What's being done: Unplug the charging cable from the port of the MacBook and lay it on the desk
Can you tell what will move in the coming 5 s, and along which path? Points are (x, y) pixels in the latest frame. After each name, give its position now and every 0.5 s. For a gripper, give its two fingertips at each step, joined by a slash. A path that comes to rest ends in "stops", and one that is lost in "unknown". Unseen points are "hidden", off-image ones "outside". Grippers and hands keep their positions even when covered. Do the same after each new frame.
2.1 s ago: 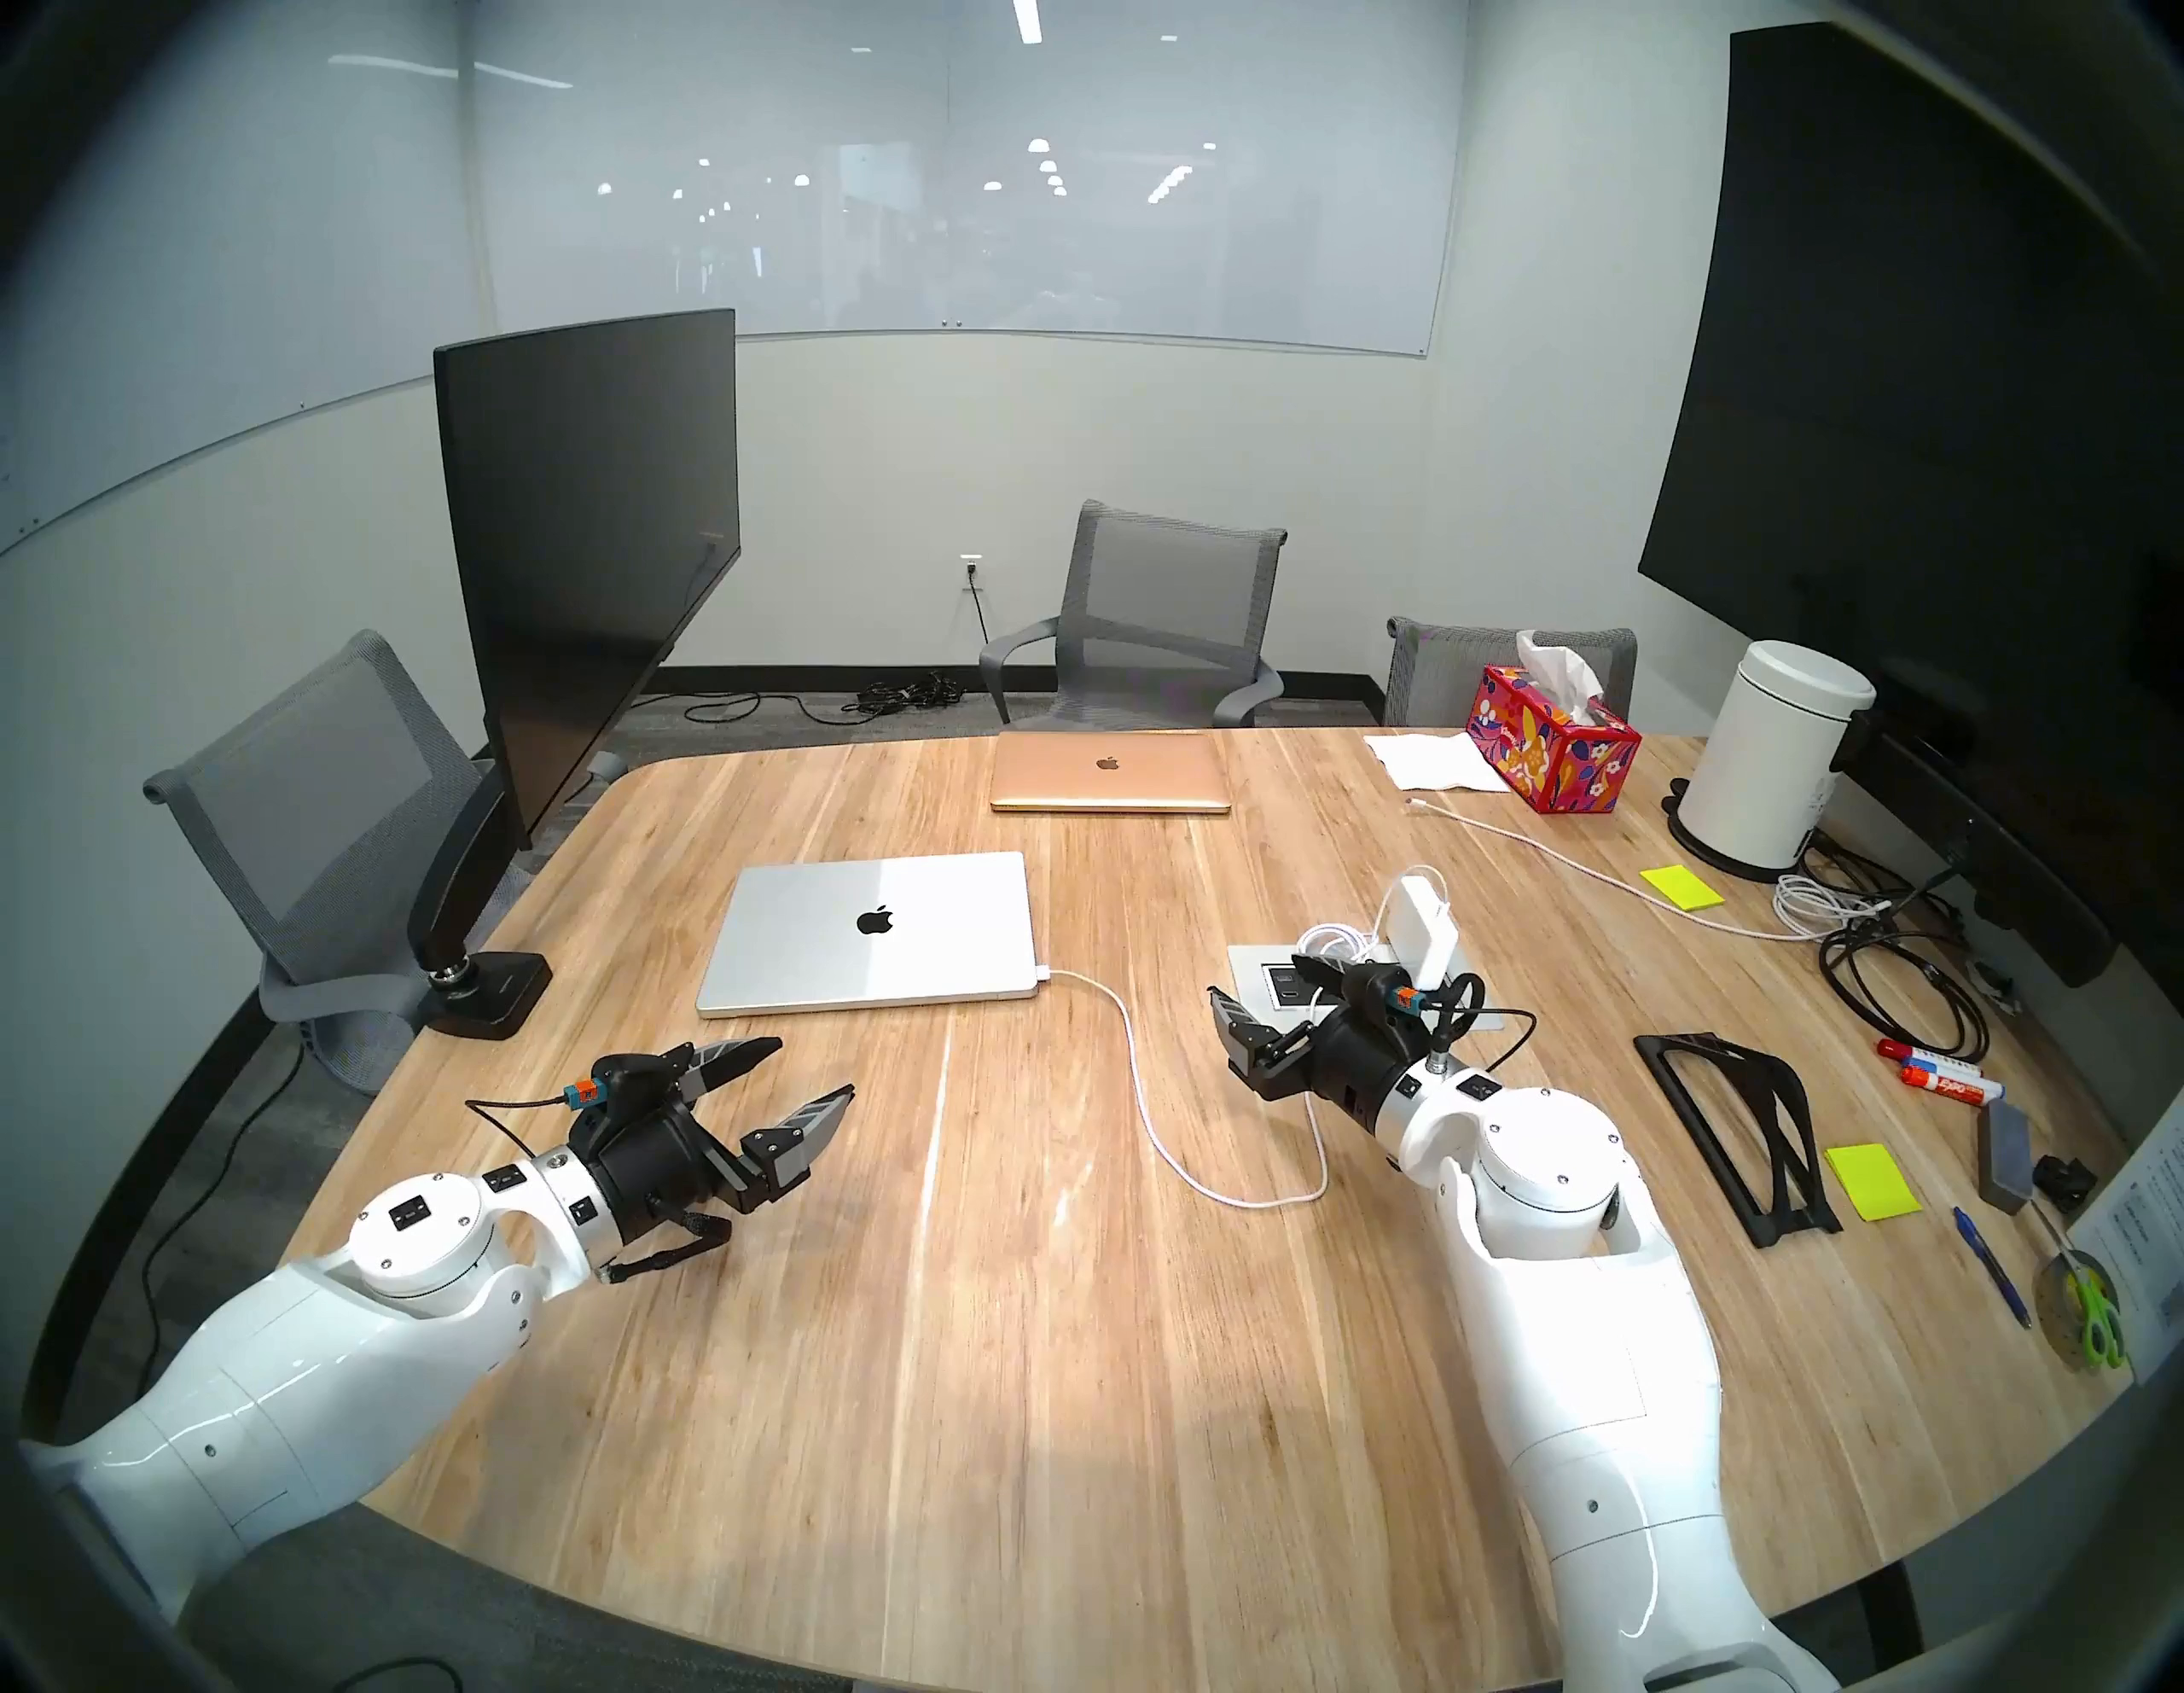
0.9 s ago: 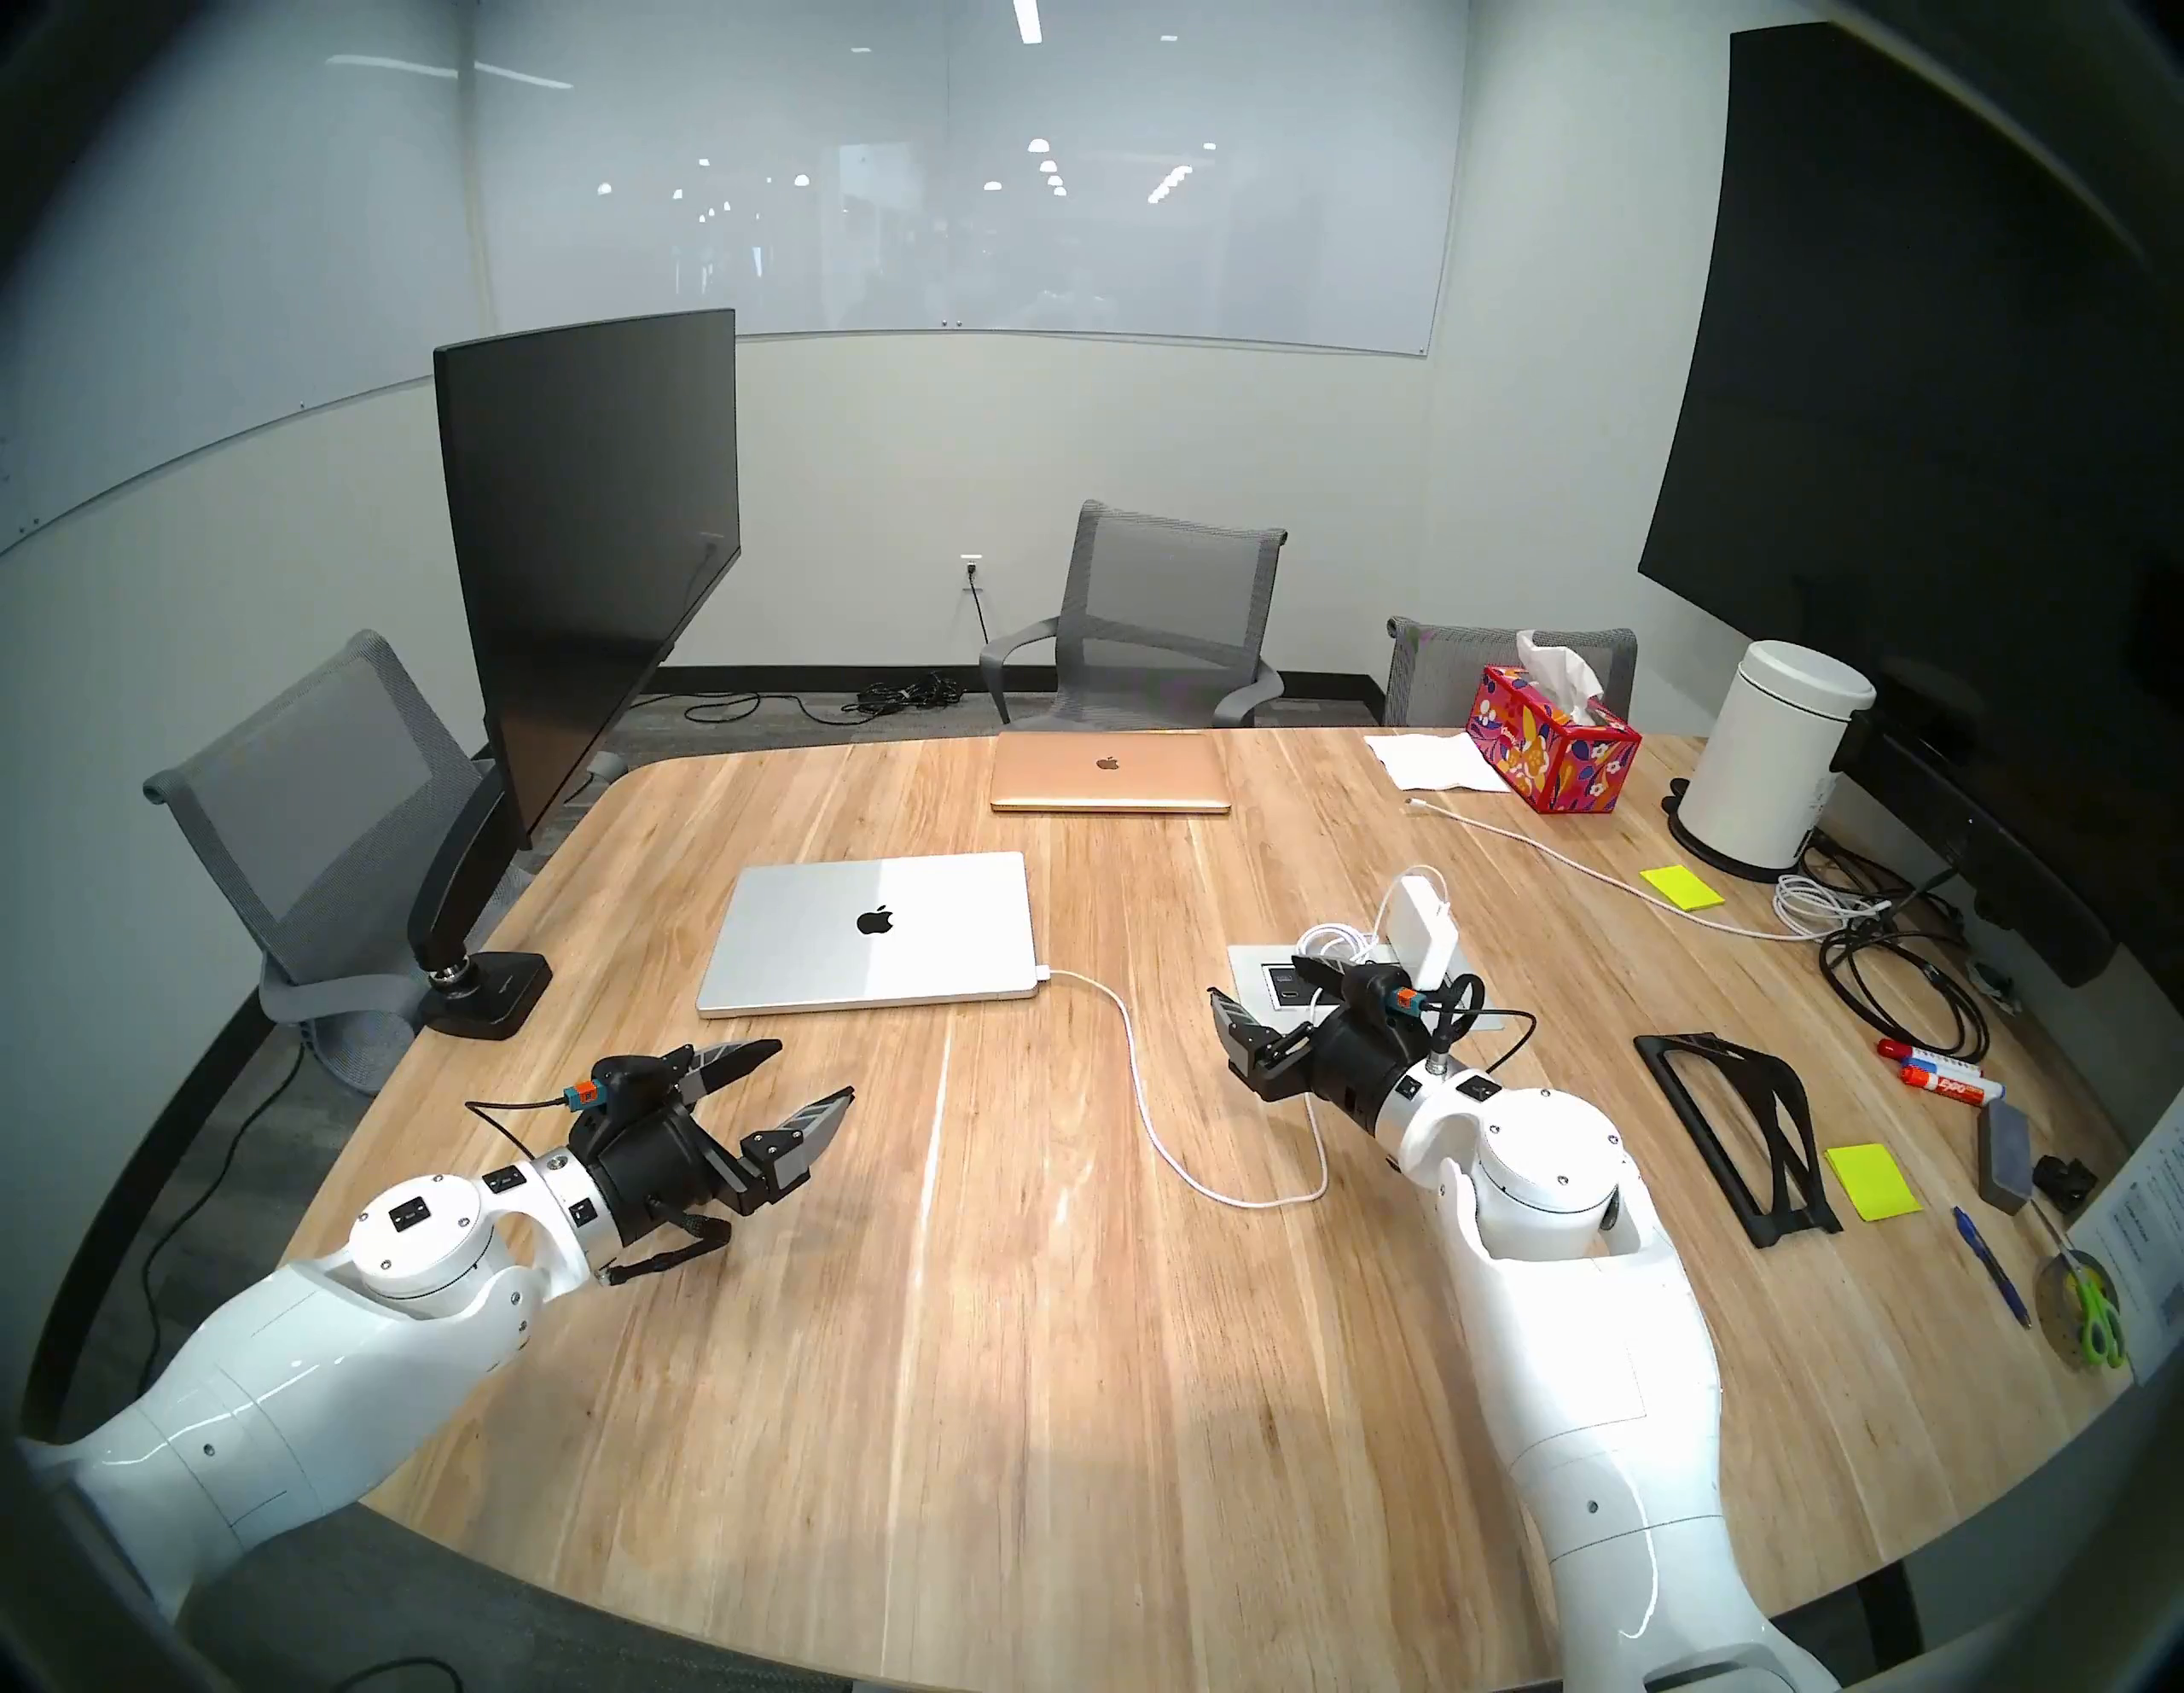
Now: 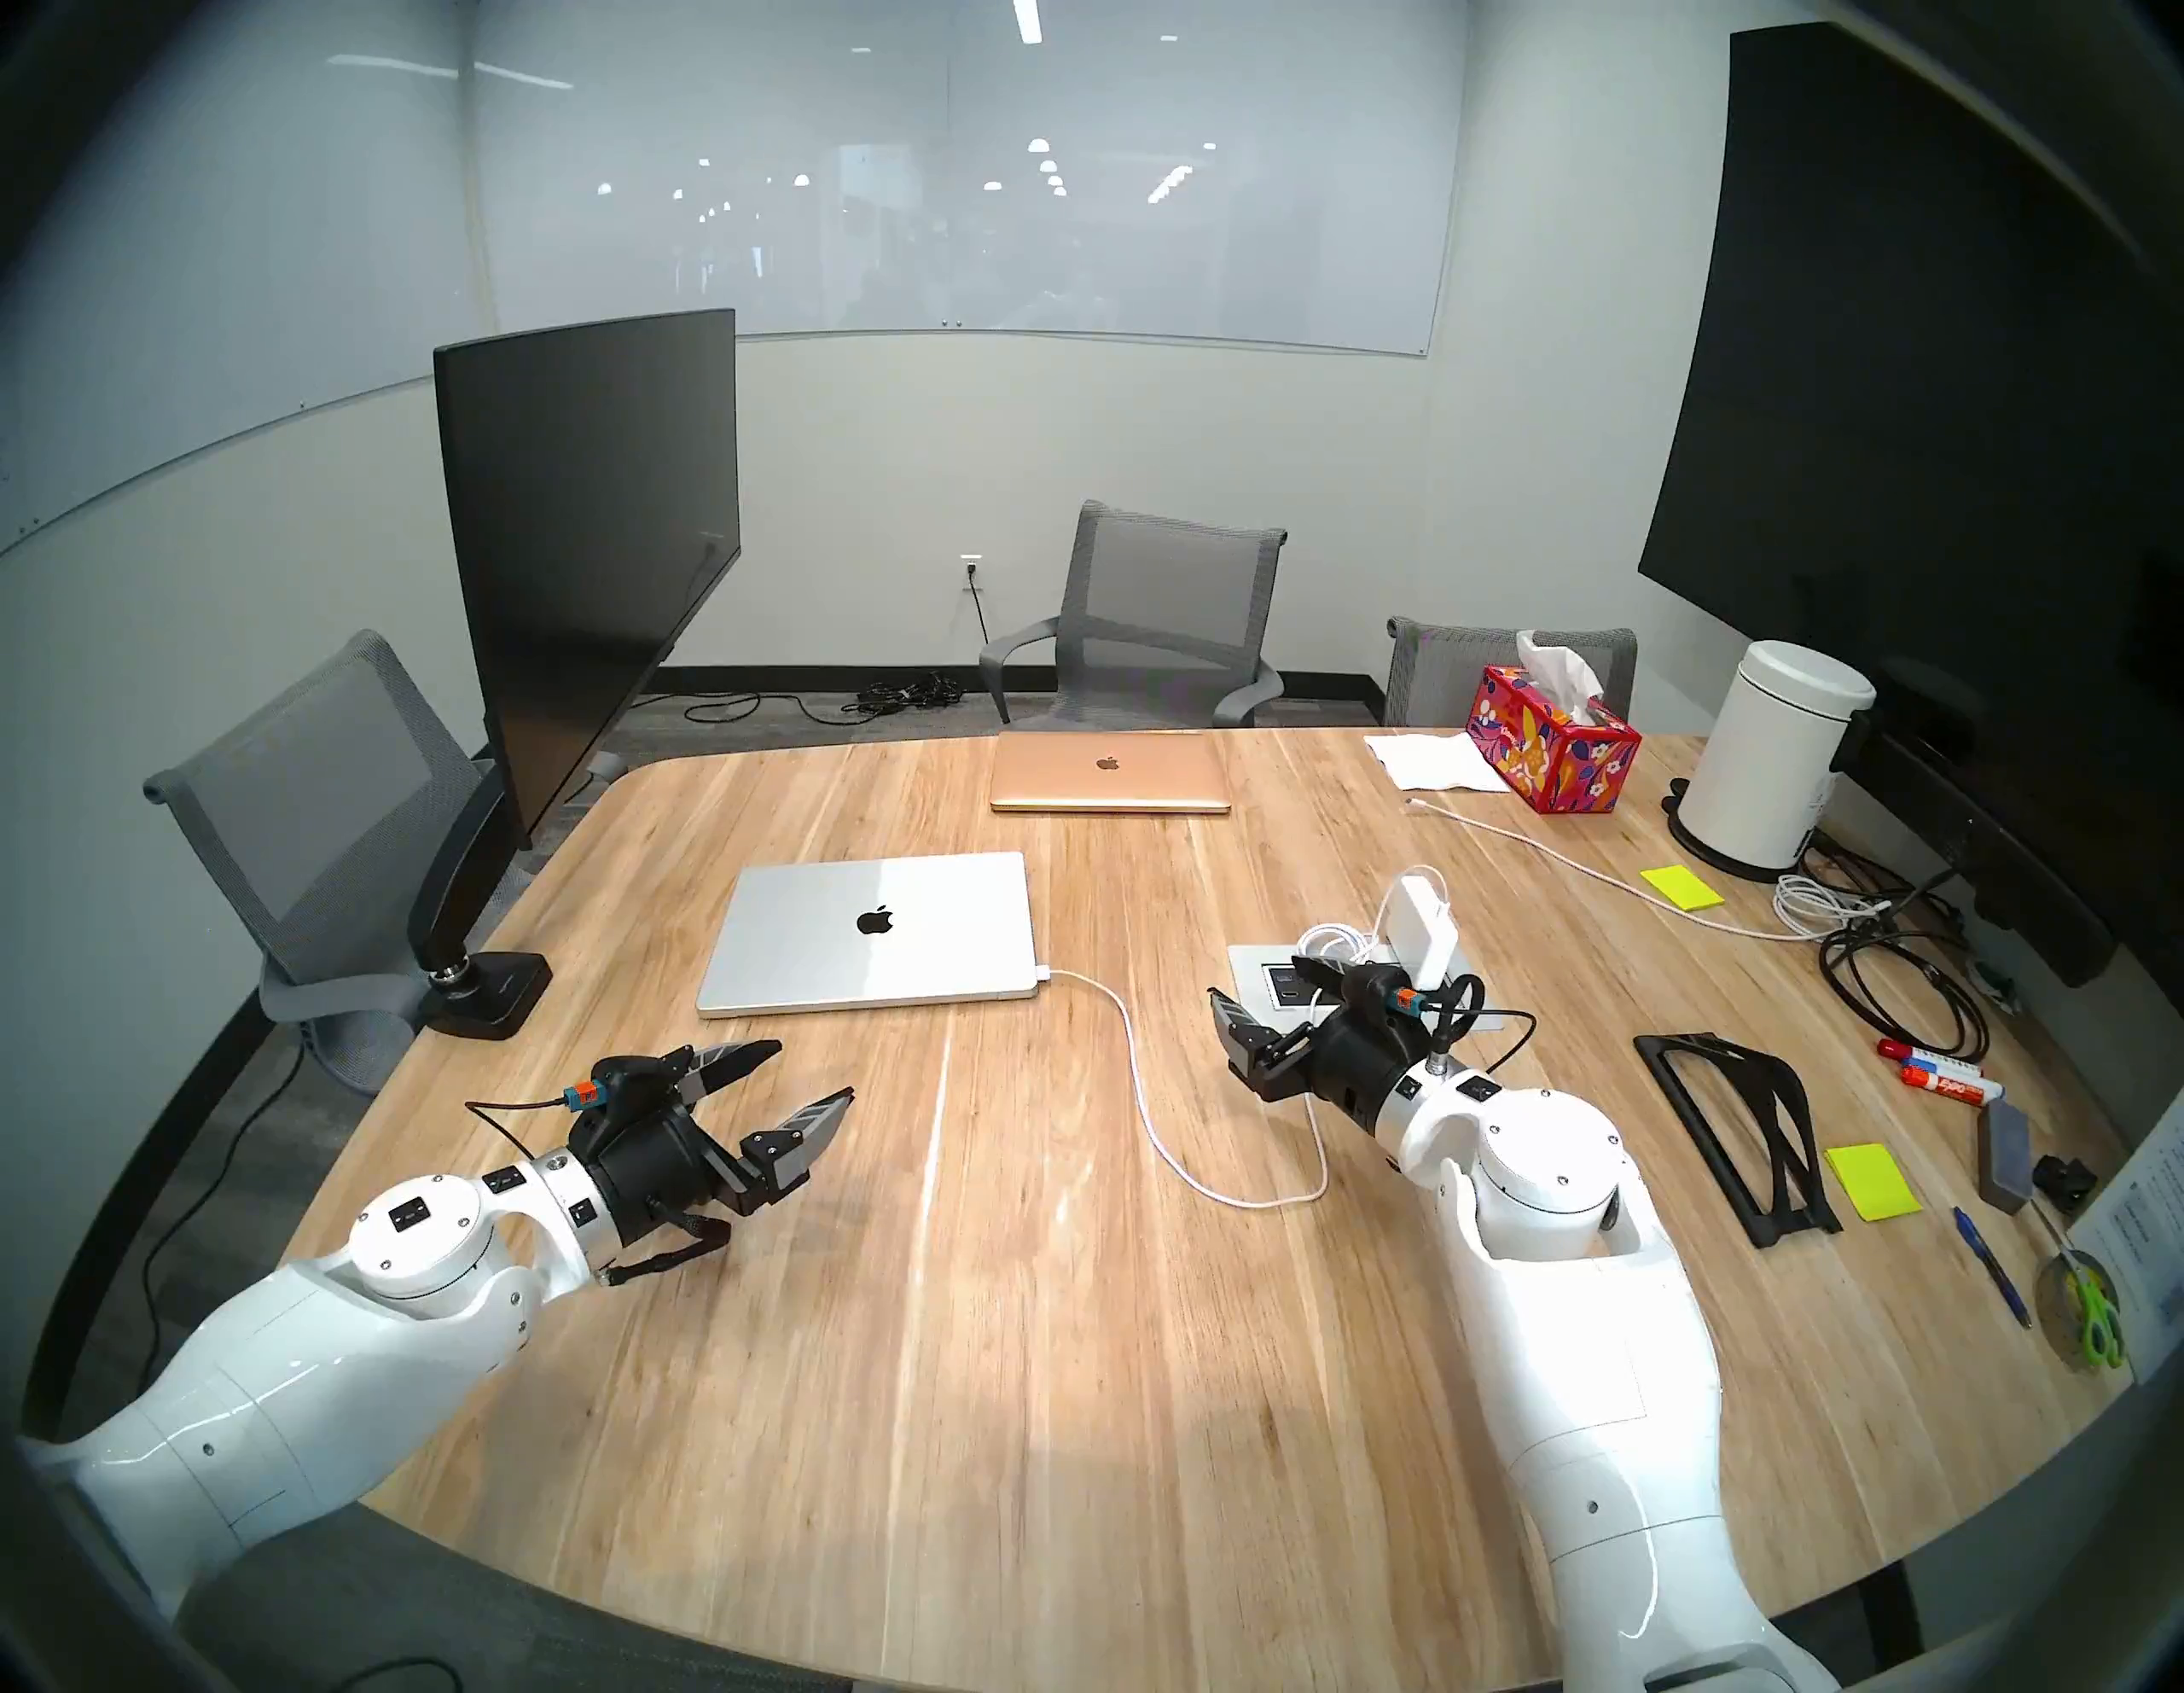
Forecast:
robot's right gripper: (1289, 960)/(1212, 993) (1281, 967)/(1207, 1003) (1265, 973)/(1192, 1014) (1245, 978)/(1175, 1022) (1215, 975)/(1149, 1020) (1187, 961)/(1126, 1009) (1163, 950)/(1105, 1001) (1138, 942)/(1082, 996) (1116, 934)/(1061, 990) stops

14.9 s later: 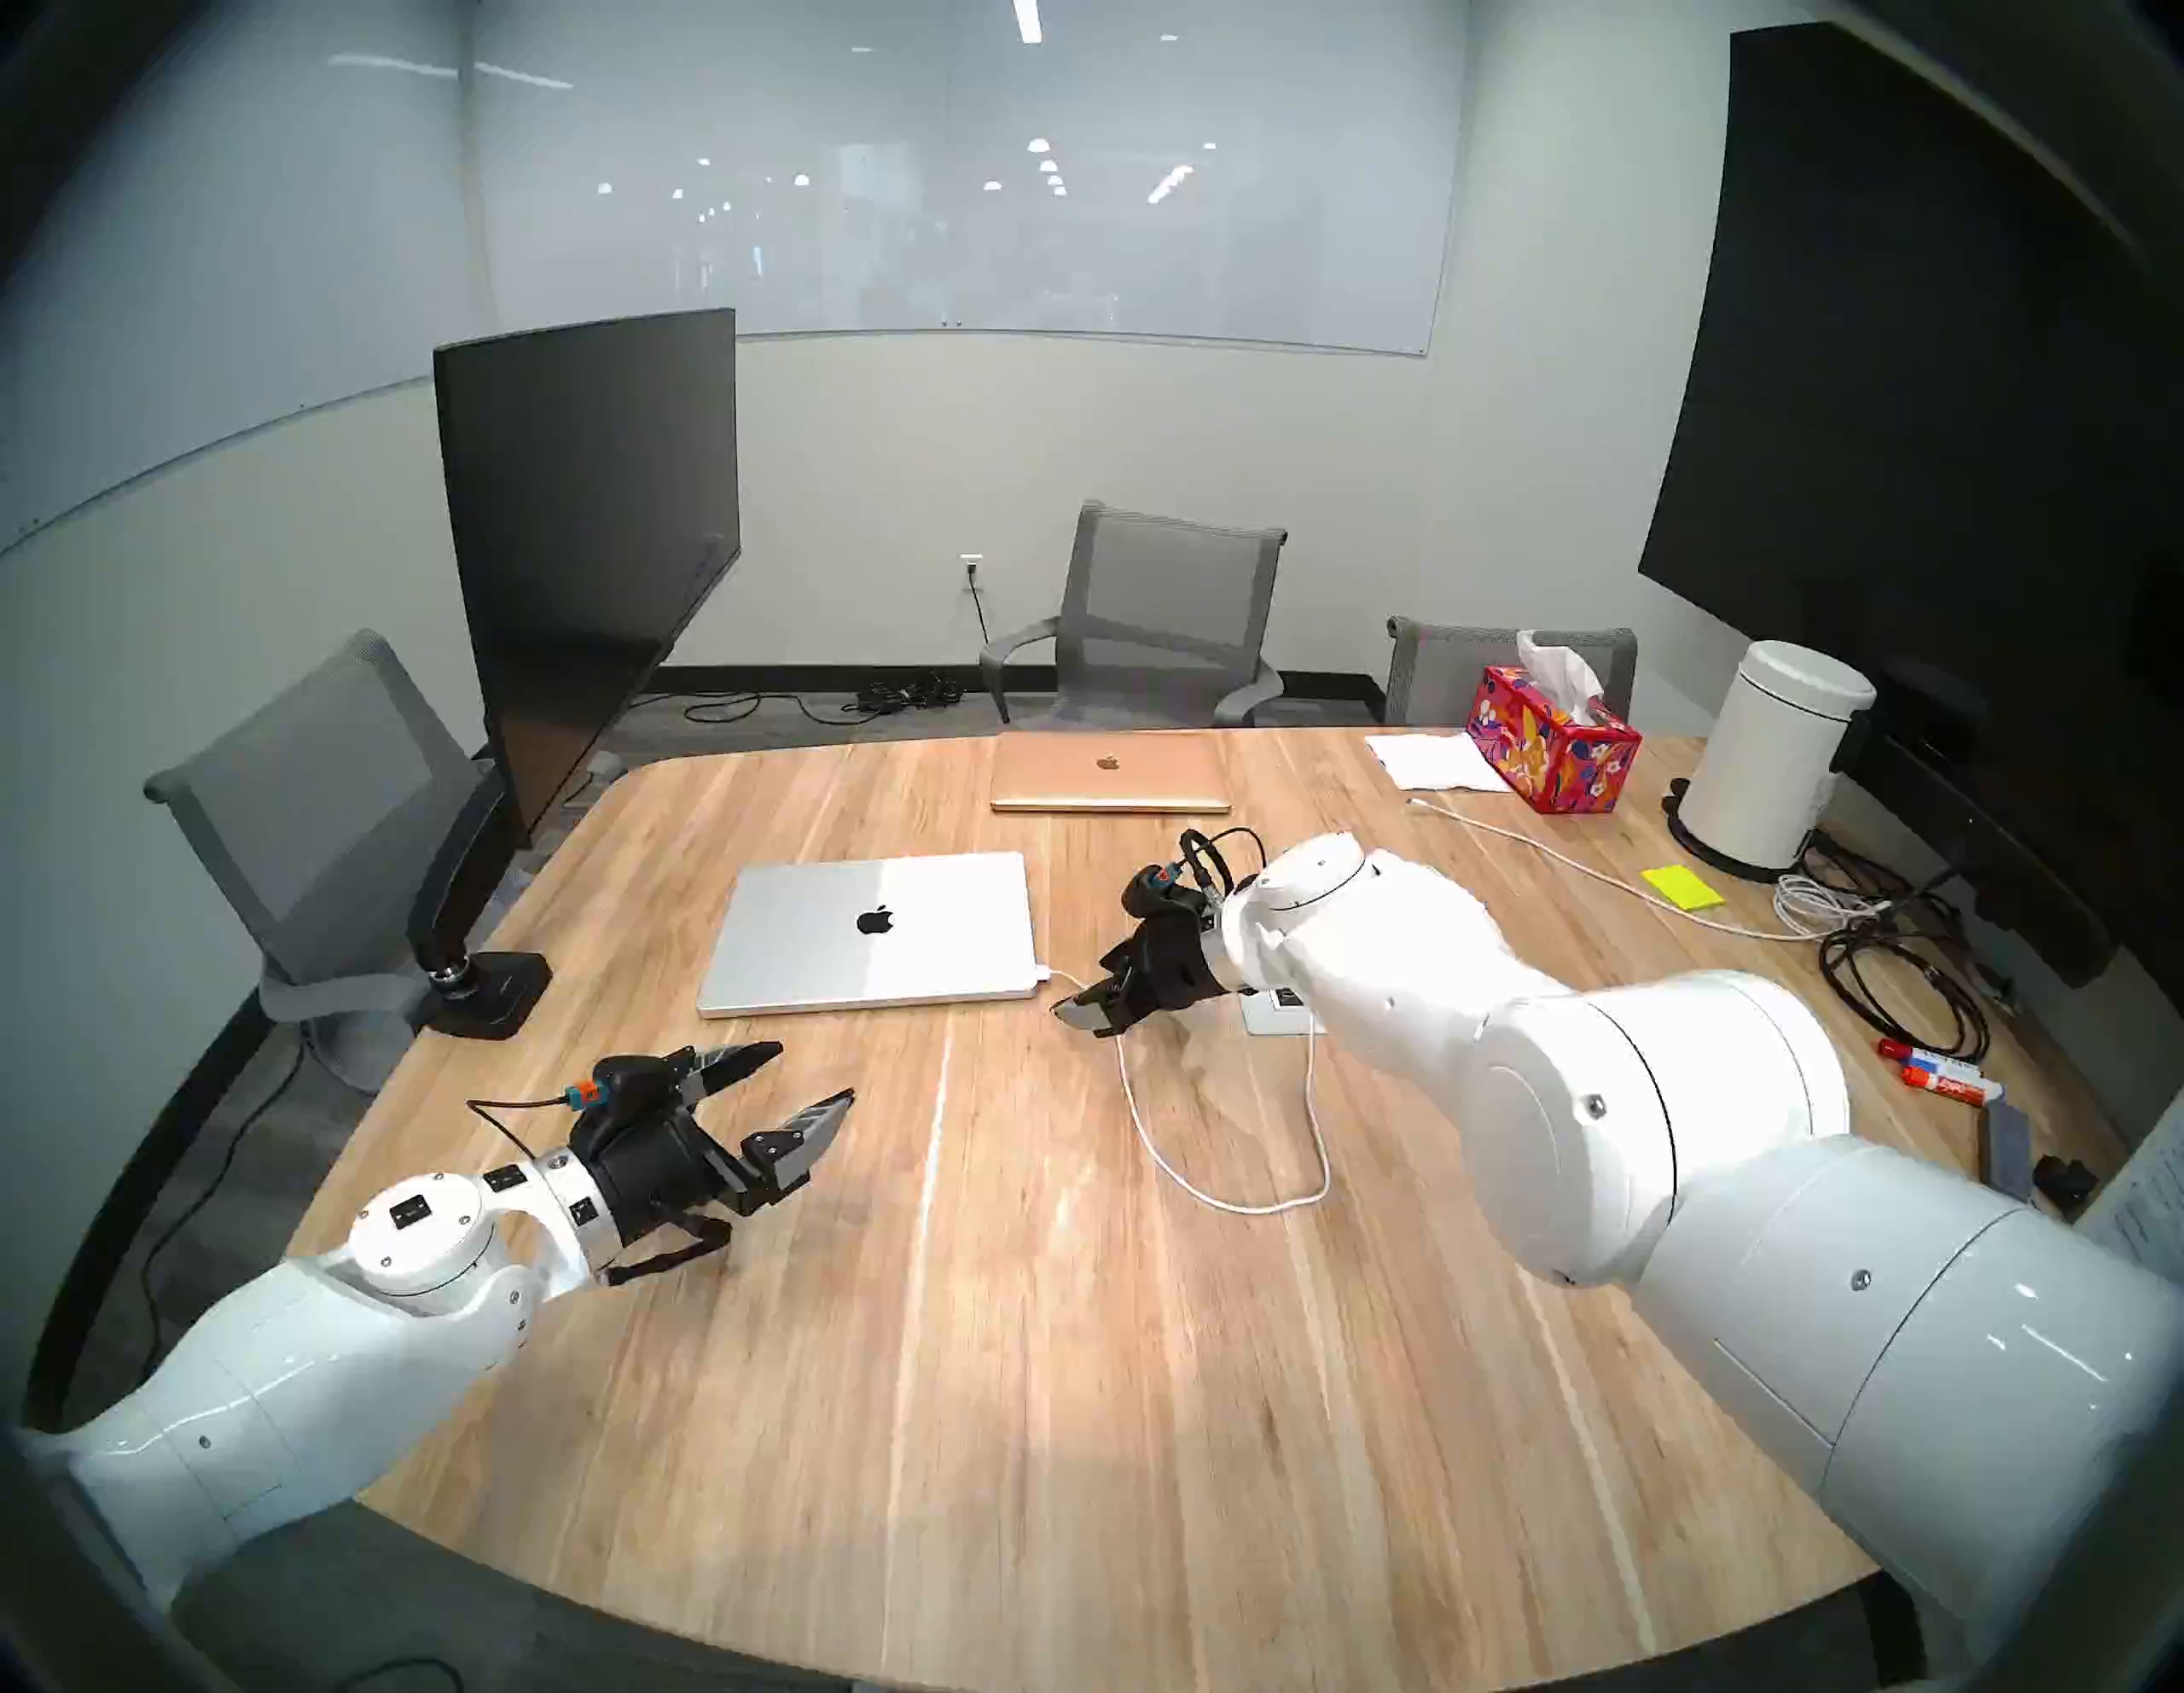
robot's right gripper: (1084, 980)/(1072, 994) (1099, 972)/(1059, 1022) (1105, 977)/(1065, 1028) (1105, 977)/(1063, 1027) (1091, 993)/(1075, 1012) (1090, 997)/(1077, 1012) (1088, 1004)/(1087, 1006) (1095, 991)/(1094, 993) (1091, 962)/(1090, 963) (1088, 942)/(1086, 943) (1099, 938)/(1097, 940)

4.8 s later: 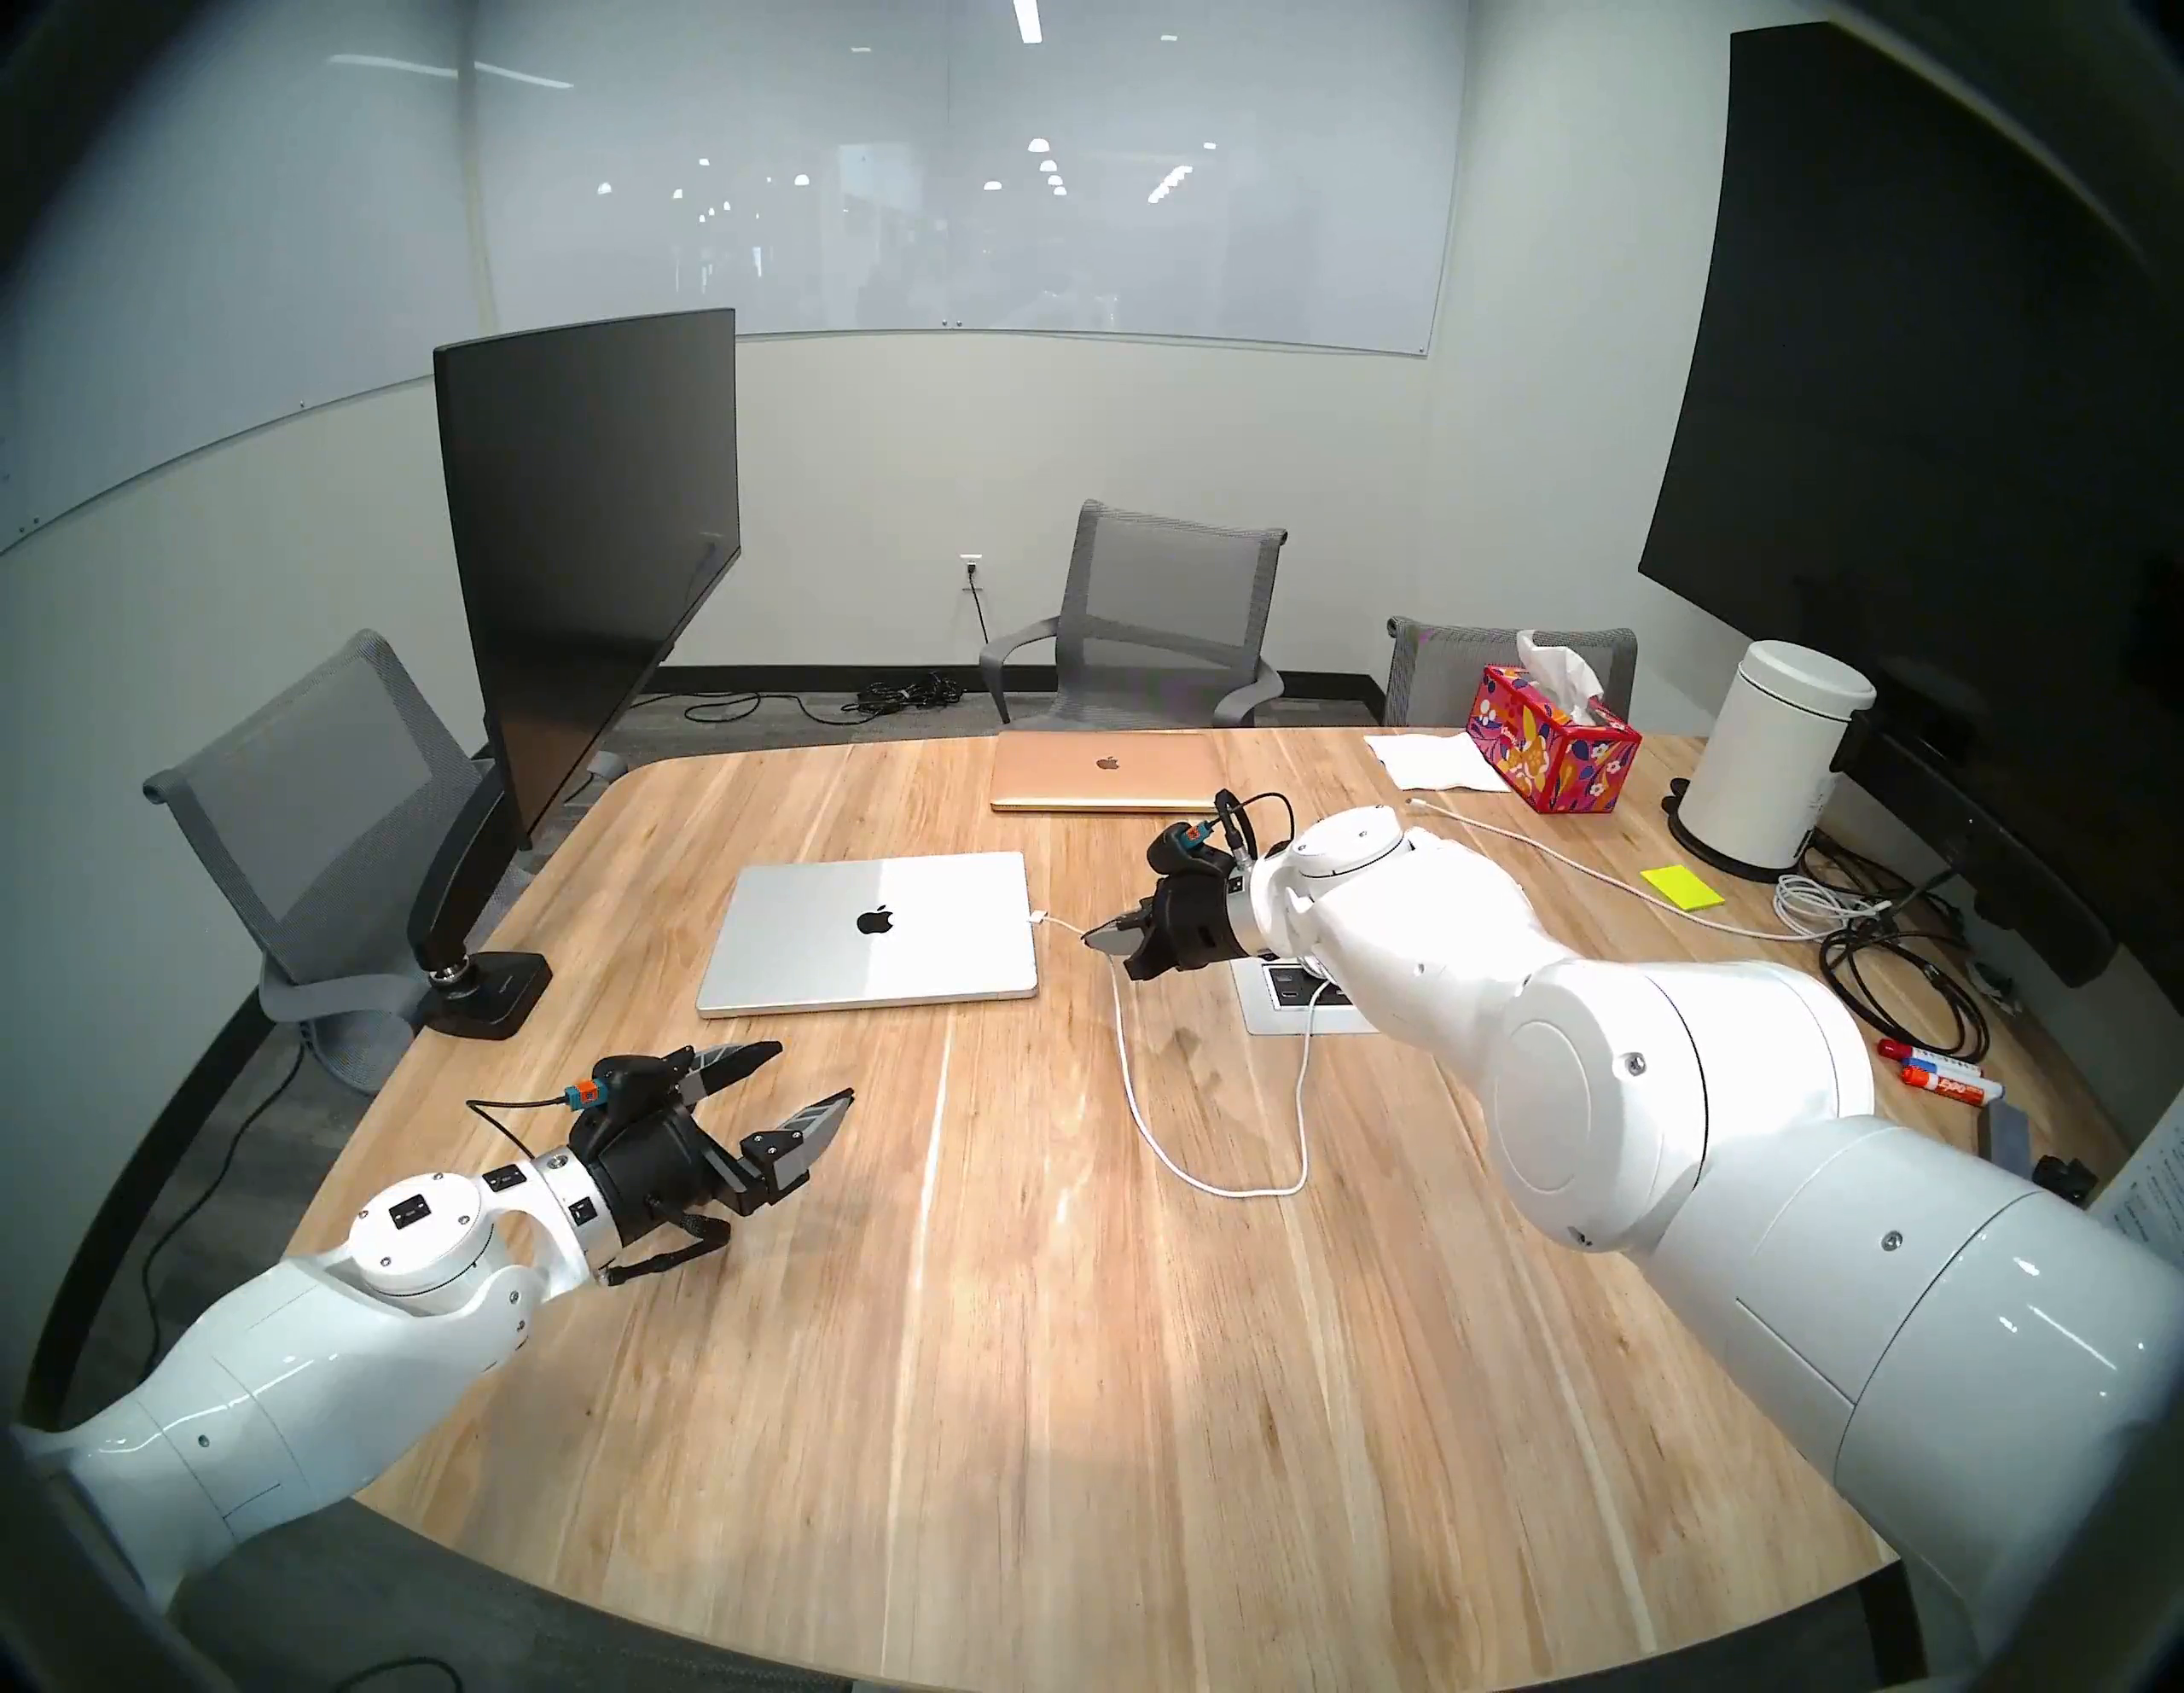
white charging cable: (1187, 1075) (1201, 1075) (1232, 1085) (1268, 1099) (1300, 1111) (1312, 1118) (1301, 1130) stops
robot's right gripper: (1090, 938)/(1088, 940) (1117, 940)/(1115, 941) (1151, 952)/(1149, 953) (1191, 972)/(1189, 973) (1222, 985)/(1221, 986) (1229, 998)/(1228, 999) (1234, 1001)/(1228, 1011) (1239, 985)/(1220, 1022) (1223, 949)/(1210, 979) (1209, 910)/(1187, 948) (1206, 894)/(1174, 924)

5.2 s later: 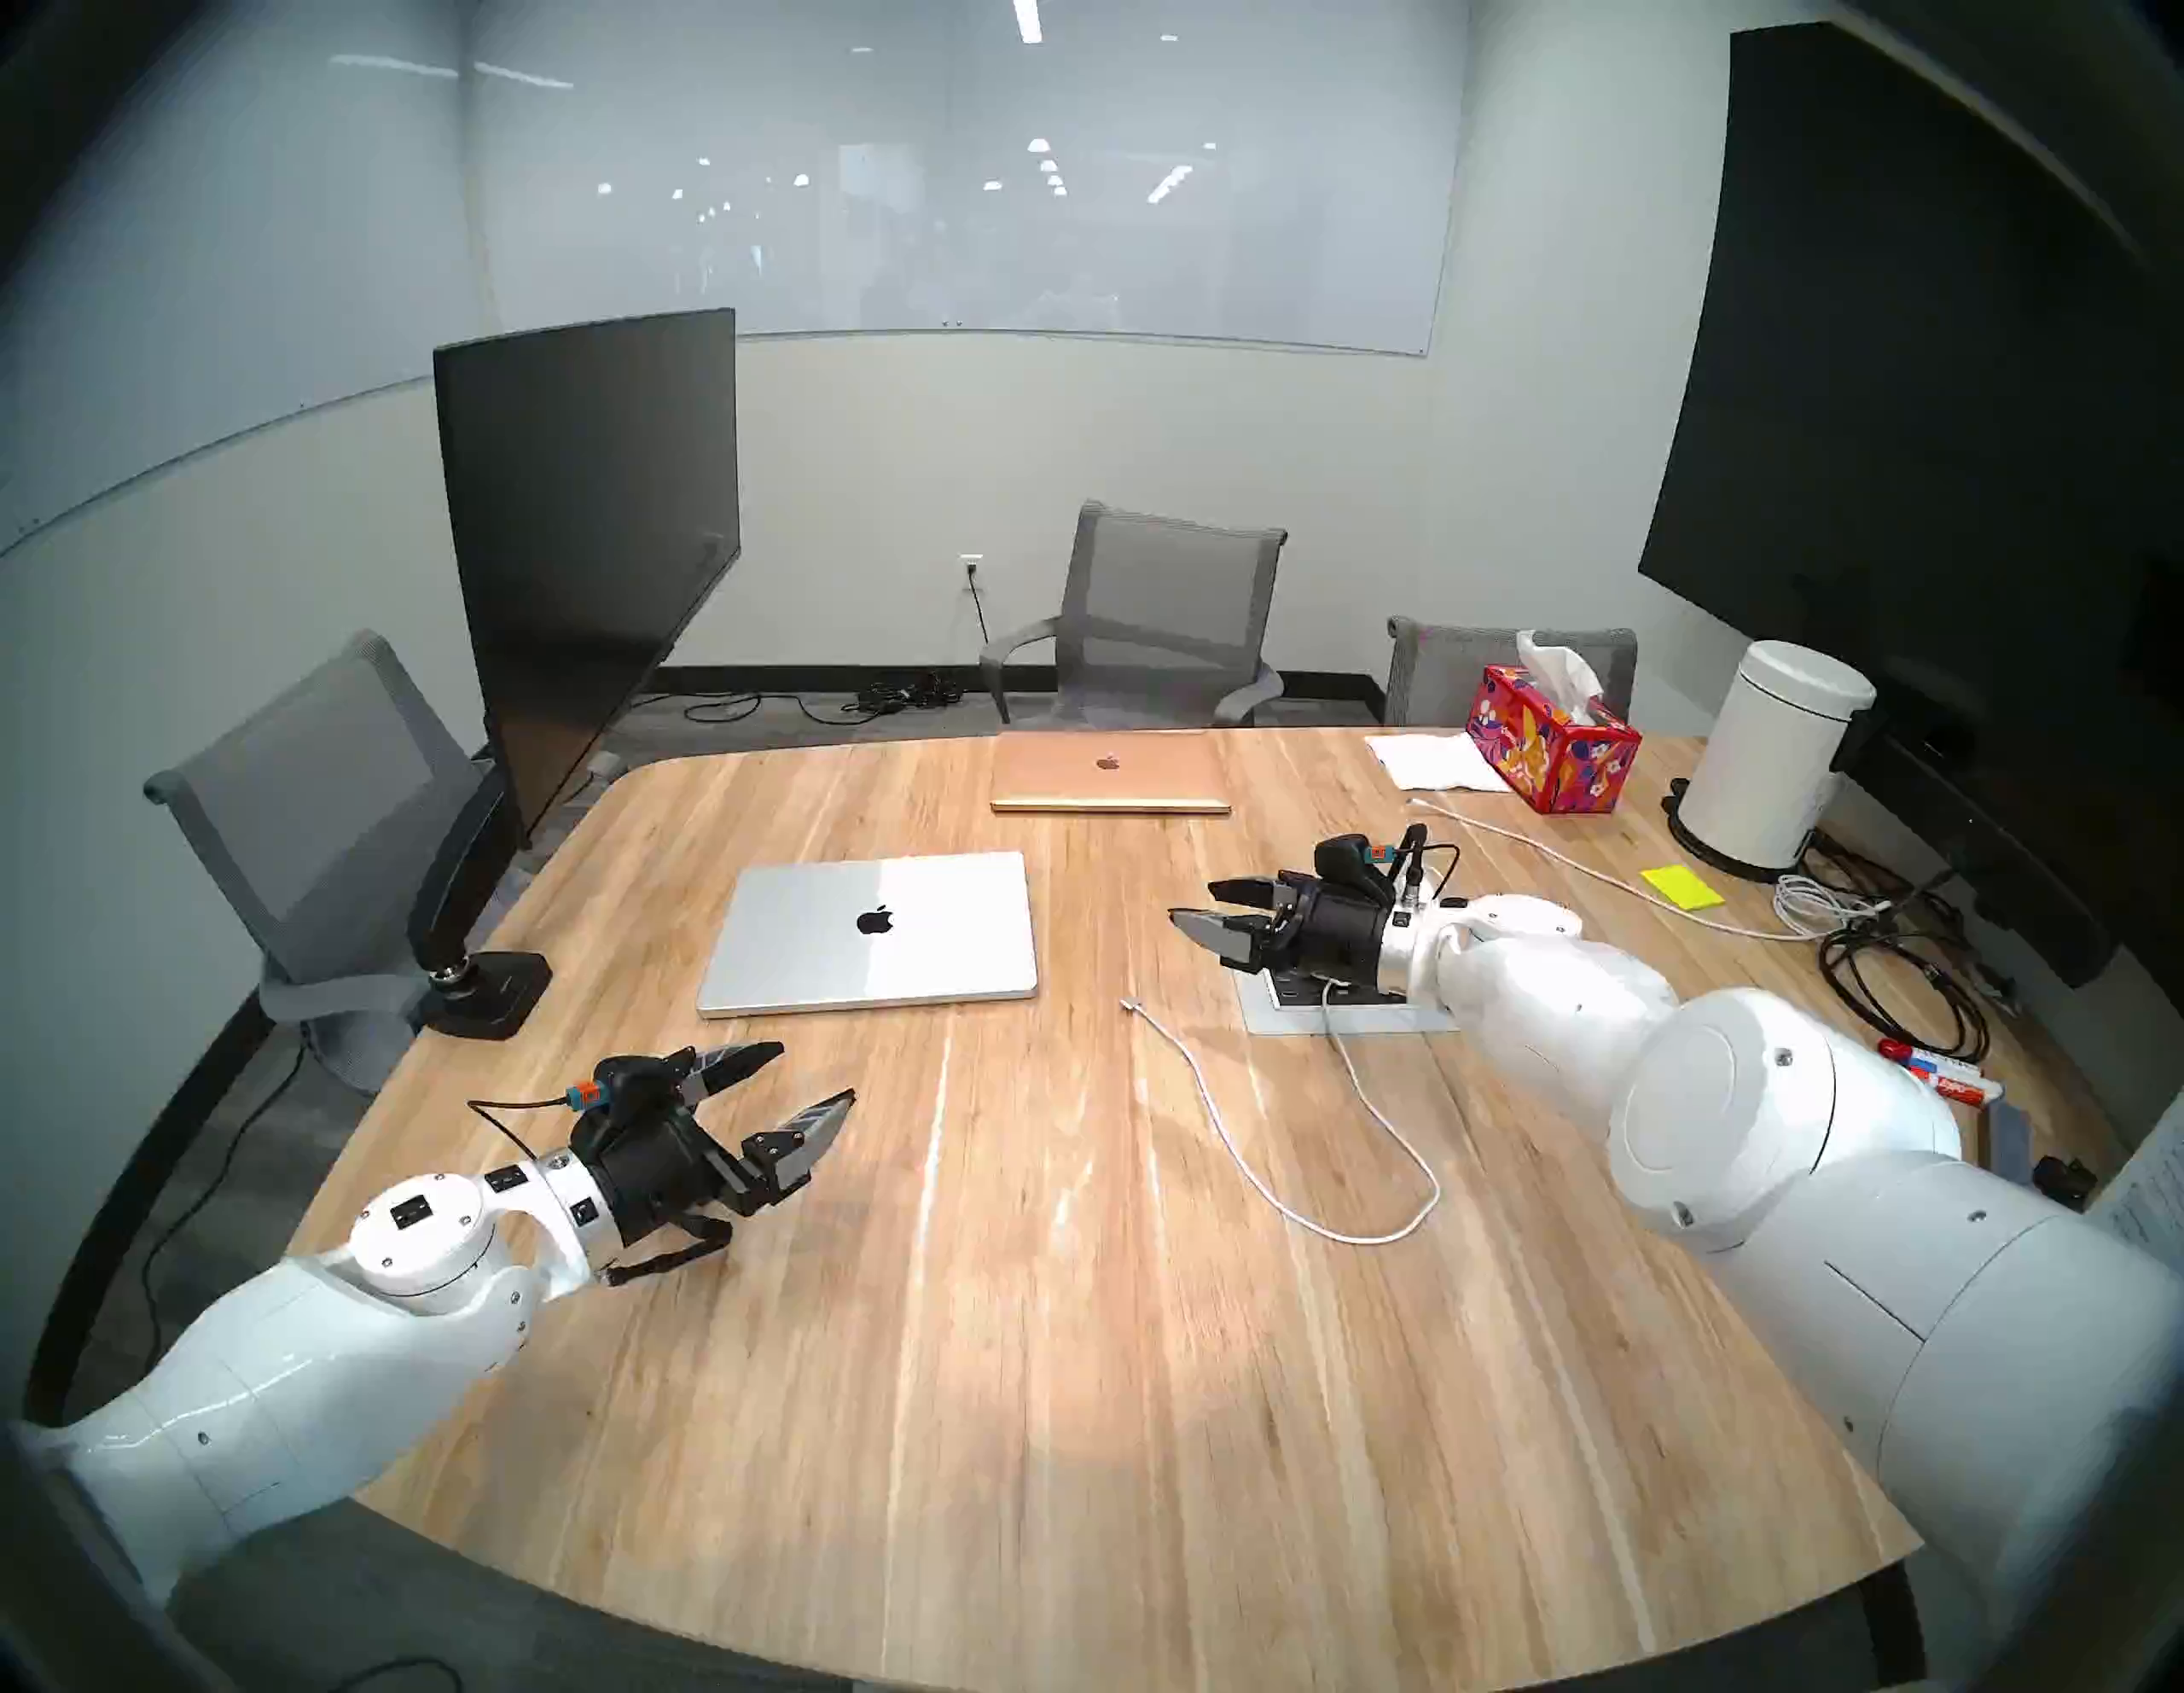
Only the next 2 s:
robot's right gripper: (1206, 886)/(1170, 914) (1218, 864)/(1172, 882) (1239, 853)/(1184, 864) (1249, 850)/(1191, 863) (1256, 850)/(1195, 866)

